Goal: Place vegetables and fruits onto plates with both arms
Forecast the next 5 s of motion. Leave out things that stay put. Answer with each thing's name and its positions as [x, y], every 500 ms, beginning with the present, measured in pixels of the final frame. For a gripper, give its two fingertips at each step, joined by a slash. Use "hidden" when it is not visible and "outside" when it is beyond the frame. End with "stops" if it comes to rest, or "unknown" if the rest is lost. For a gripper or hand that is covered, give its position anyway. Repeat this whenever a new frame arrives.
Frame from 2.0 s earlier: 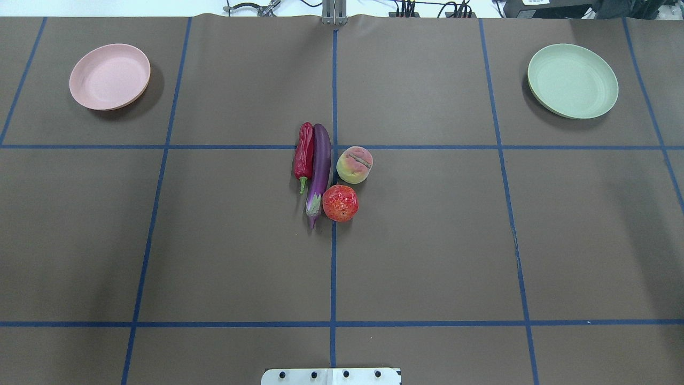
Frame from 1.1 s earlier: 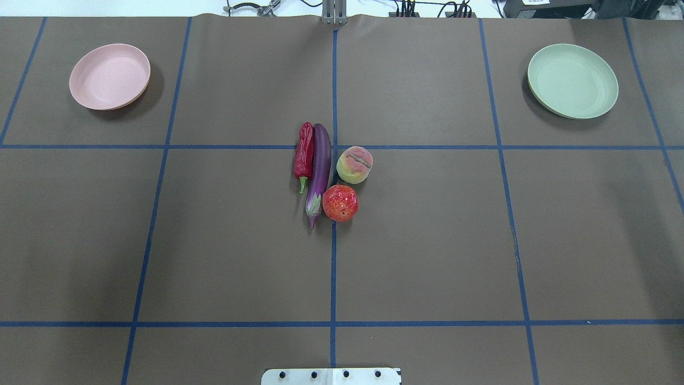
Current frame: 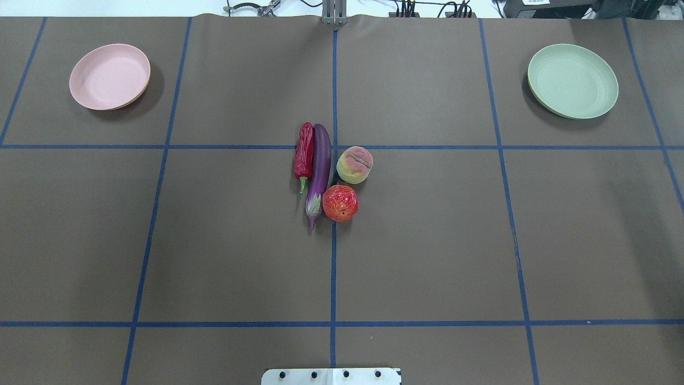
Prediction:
robot's left gripper: outside [37, 104]/[74, 103] [151, 135]/[188, 128] [236, 149]/[273, 141] [265, 148]/[301, 141] [277, 153]/[311, 147] [281, 154]/[309, 149] [287, 157]/[311, 153] [289, 159]/[311, 156] [289, 161]/[309, 158] [294, 164]/[311, 161]

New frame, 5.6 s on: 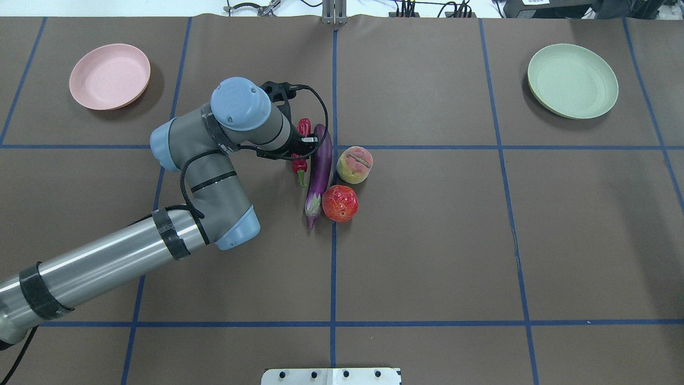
red chili pepper: [301, 151] [282, 117] [248, 86] [183, 61] [131, 47] [105, 45] [101, 55] [103, 68] stops
robot's left gripper: [294, 157]/[306, 156] [276, 126]/[288, 124] [243, 96]/[256, 93] [177, 68]/[190, 67] [120, 54]/[134, 55] [95, 55]/[110, 56] [87, 60]/[102, 62] [89, 67]/[106, 70] [78, 60]/[118, 66] [78, 53]/[118, 60] [77, 49]/[118, 55]
robot's right gripper: outside outside outside [623, 101]/[666, 103] [514, 99]/[558, 104] [450, 110]/[491, 116] [405, 120]/[446, 128] [380, 119]/[420, 128] [346, 124]/[386, 132] [338, 143]/[377, 150] [339, 155]/[377, 161]

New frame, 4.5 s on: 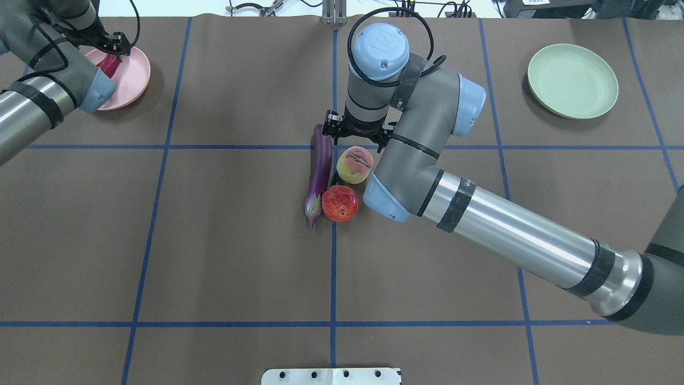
purple eggplant: [318, 173] [318, 173] [318, 173] [318, 173] [318, 173] [318, 173] [318, 173] [318, 173] [318, 173] [318, 173] [313, 160]
yellow-pink peach: [355, 165] [355, 165] [357, 164] [359, 163] [363, 152] [401, 104] [467, 77] [531, 69] [554, 68] [577, 67] [582, 68]
robot's left gripper: [78, 54]/[118, 60] [77, 49]/[118, 56] [83, 44]/[124, 49] [90, 36]/[132, 40] [121, 44]/[162, 44] [217, 86]/[257, 82] [285, 122]/[325, 115] [308, 137]/[347, 131] [308, 146]/[345, 142] [308, 154]/[343, 151] [315, 152]/[334, 150]
robot's right gripper: [338, 142]/[377, 149] [339, 154]/[377, 159] [339, 163]/[377, 169] [343, 166]/[380, 172] [347, 151]/[378, 157] [380, 99]/[412, 109] [446, 77]/[479, 83] [512, 71]/[545, 70] [555, 69]/[587, 65] [565, 72]/[597, 67] [567, 75]/[599, 70]

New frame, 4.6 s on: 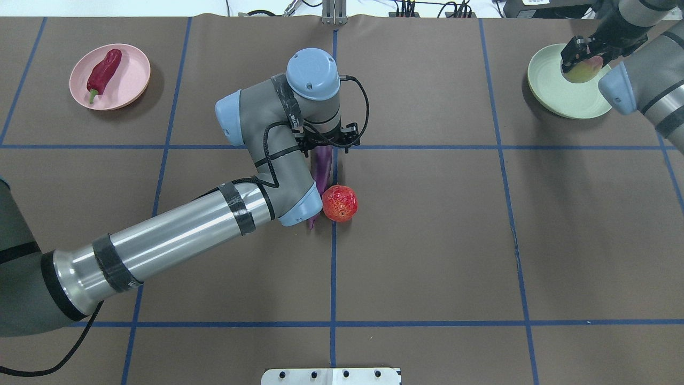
purple eggplant: [318, 173] [311, 155] [284, 122] [232, 76] [187, 44] hidden hidden hidden hidden [120, 71] [120, 71]
yellow-pink peach: [582, 66] [582, 69] [576, 74] [566, 79] [563, 80] hidden hidden hidden hidden hidden hidden
red pomegranate: [340, 203] [354, 199] [362, 194] stops
robot's left gripper: [309, 155]/[341, 152] [313, 146]/[329, 144] [283, 102]/[300, 100] [232, 50]/[252, 50] [171, 8]/[190, 10] [141, 3]/[159, 7] [112, 8]/[129, 13] [110, 26]/[127, 31] [117, 53]/[132, 57] [99, 39]/[137, 52] [100, 20]/[142, 33]
robot's right gripper: [566, 73]/[597, 68] [568, 75]/[599, 70] [556, 79]/[587, 73] [548, 84]/[580, 76] [535, 71]/[572, 64] [514, 65]/[556, 64] [462, 96]/[504, 101] [427, 125]/[470, 130] [414, 135]/[456, 141] [395, 153]/[438, 158] [369, 173]/[412, 178]

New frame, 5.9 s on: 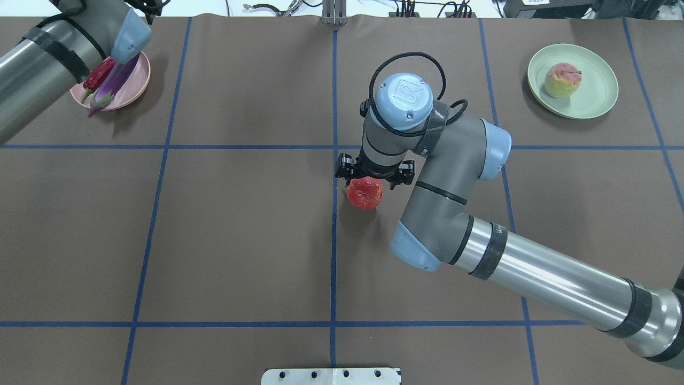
red pomegranate: [364, 191] [364, 191] [364, 191] [364, 191] [362, 173] [393, 142] [453, 102] [551, 70] [618, 62] [623, 62] [616, 63]
robot's left gripper: [105, 11]/[148, 22] [100, 10]/[144, 22] [86, 5]/[133, 16] [74, 2]/[122, 15] [41, 18]/[90, 32] outside/[44, 82] outside/[23, 108] outside outside outside outside
robot's right gripper: [350, 182]/[389, 186] [349, 187]/[388, 190] [348, 190]/[386, 193] [346, 190]/[381, 192] [338, 175]/[372, 180] [361, 142]/[396, 149] [430, 102]/[465, 106] [529, 71]/[564, 65] [602, 70]/[631, 62] stops

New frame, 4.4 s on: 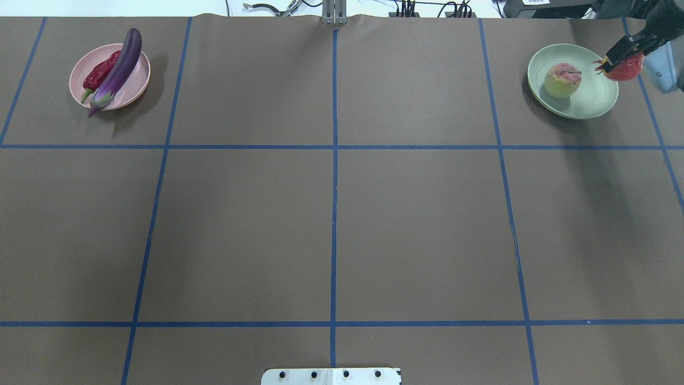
red pomegranate: [623, 62] [618, 62] [604, 68] [598, 68] [594, 65] stops
robot's right gripper: [605, 70]/[632, 61] [602, 70]/[629, 59] [589, 75]/[619, 62] [589, 65]/[621, 53] [637, 43]/[674, 33] outside outside outside outside outside outside

